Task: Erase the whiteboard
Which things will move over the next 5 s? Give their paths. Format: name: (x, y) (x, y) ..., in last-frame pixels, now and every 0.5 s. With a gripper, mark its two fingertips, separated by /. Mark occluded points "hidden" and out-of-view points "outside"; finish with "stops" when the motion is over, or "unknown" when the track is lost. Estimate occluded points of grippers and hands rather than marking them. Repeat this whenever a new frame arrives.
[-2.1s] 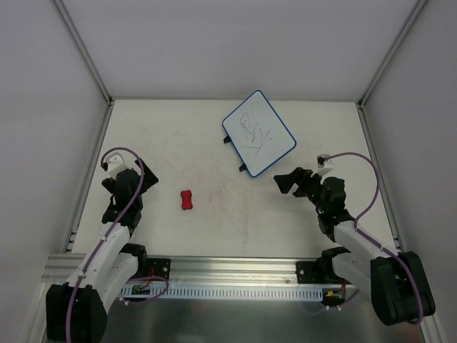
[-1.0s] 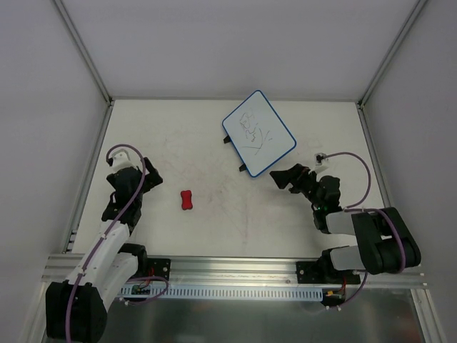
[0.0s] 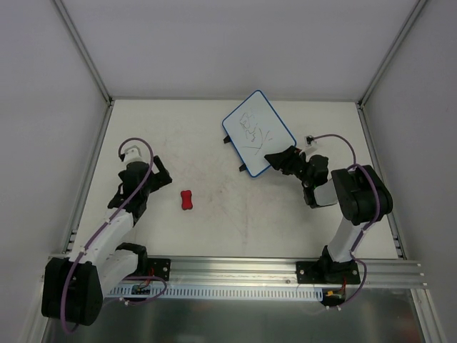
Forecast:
red eraser: (186, 199) (186, 199) (186, 199) (186, 199) (186, 200) (184, 200) (184, 200) (185, 200) (185, 200) (186, 198) (207, 159)
left gripper: (156, 156)/(121, 172) (178, 153)/(144, 167) (189, 166)/(161, 180) (196, 191)/(173, 194) (194, 196)/(175, 199) (191, 199)/(178, 201) (192, 198)/(176, 200) (191, 197)/(177, 200) (191, 197)/(179, 199) (192, 196)/(180, 198) (212, 157)/(201, 159)
right gripper: (265, 156)/(291, 146) (266, 157)/(282, 154) (267, 157)/(273, 156) stops

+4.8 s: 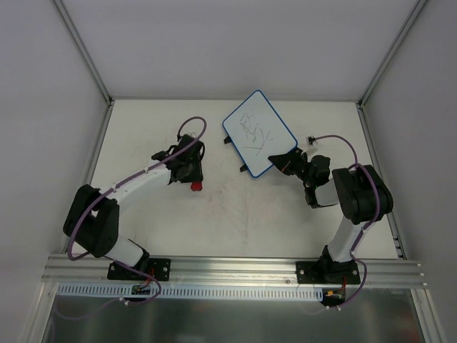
red eraser: (195, 182) (224, 127) (244, 110) (251, 111) (245, 113) (229, 116) (246, 119) (263, 121) (233, 124) (244, 126) (262, 131)
left gripper: (201, 179)/(189, 182) (228, 125)/(218, 126) (247, 108)/(238, 109) (254, 109)/(244, 110) (247, 111)/(238, 112) (230, 113)/(223, 117) (248, 117)/(240, 119) (265, 121)/(256, 121) (235, 122)/(226, 124) (247, 124)/(238, 125) (265, 131)/(256, 131)

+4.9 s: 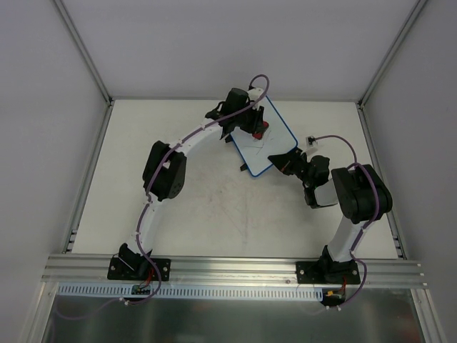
red eraser: (260, 130) (271, 136) (258, 133) (247, 130) (254, 136) (266, 146) (266, 145) (247, 139) (245, 139) (265, 149) (256, 146)
left gripper: (263, 129)/(253, 129) (273, 135)/(265, 135) (261, 131)/(252, 132) (250, 128)/(241, 129) (257, 135)/(248, 136) (269, 145)/(260, 145) (269, 145)/(260, 145) (250, 138)/(241, 138) (248, 137)/(239, 138) (268, 148)/(258, 148) (259, 144)/(250, 145)

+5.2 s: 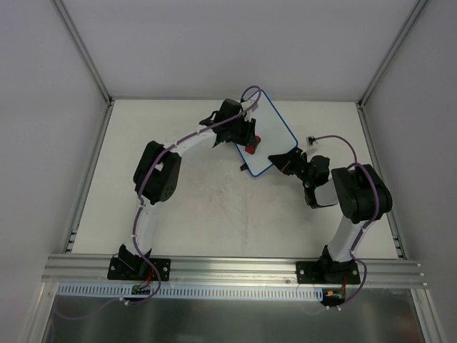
red eraser: (252, 144) (241, 144) (241, 144) (255, 152) (261, 156) (249, 149) (237, 148) (229, 151) (226, 147) (236, 116) (245, 110)
left gripper: (256, 143)/(246, 144) (244, 142)/(235, 142) (245, 143)/(235, 143) (258, 152)/(248, 150) (263, 156)/(254, 154) (252, 149)/(243, 148) (241, 146)/(231, 147) (234, 149)/(223, 150) (231, 146)/(220, 146) (240, 114)/(231, 115) (248, 109)/(239, 110)

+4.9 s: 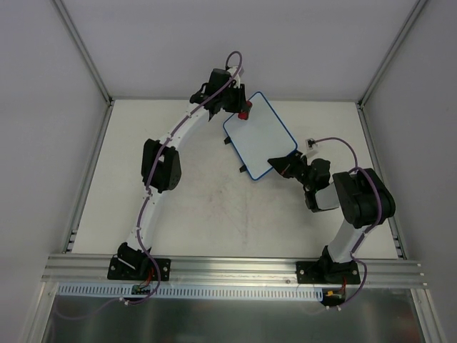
red eraser: (245, 110) (247, 111) (243, 116) (220, 127) (191, 159) (175, 181) (172, 185) stops
left gripper: (248, 109)/(239, 109) (250, 110)/(241, 111) (246, 114)/(236, 115) (223, 126)/(214, 127) (196, 158)/(185, 160) (180, 178)/(169, 181) (179, 181)/(165, 185) (182, 178)/(161, 184) (169, 167)/(146, 179) (161, 166)/(133, 179) (159, 169)/(129, 182)
right gripper: (267, 160)/(273, 159) (266, 161)/(272, 160) (266, 161)/(272, 160) (266, 160)/(272, 159) (266, 159)/(271, 159) (266, 159)/(271, 159) (266, 159)/(271, 159) (263, 161)/(276, 157) (260, 163)/(285, 152) (267, 167)/(296, 161) (284, 176)/(306, 172)

